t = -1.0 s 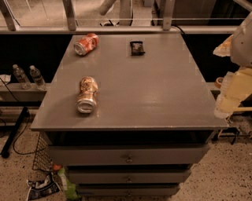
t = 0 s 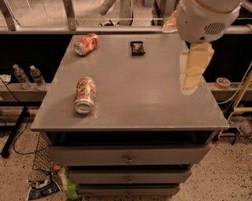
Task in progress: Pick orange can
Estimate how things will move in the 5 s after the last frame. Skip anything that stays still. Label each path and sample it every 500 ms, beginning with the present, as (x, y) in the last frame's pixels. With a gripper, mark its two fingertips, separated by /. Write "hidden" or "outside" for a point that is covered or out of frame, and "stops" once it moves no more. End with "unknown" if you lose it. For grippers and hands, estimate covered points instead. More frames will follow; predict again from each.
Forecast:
orange can: (85, 95) (88, 95) (88, 95) (87, 95) (88, 95) (88, 95) (88, 95) (87, 95) (84, 95) (85, 91) (93, 82)
robot gripper: (163, 31)/(188, 93) (121, 26)/(158, 86) (111, 23)/(151, 82) (94, 35)/(138, 82) (77, 52)/(126, 86) (68, 66)/(120, 90) (62, 77)/(115, 95) (63, 83)/(108, 97) (71, 91)/(96, 99) (75, 88)/(97, 96) (83, 78)/(106, 86)

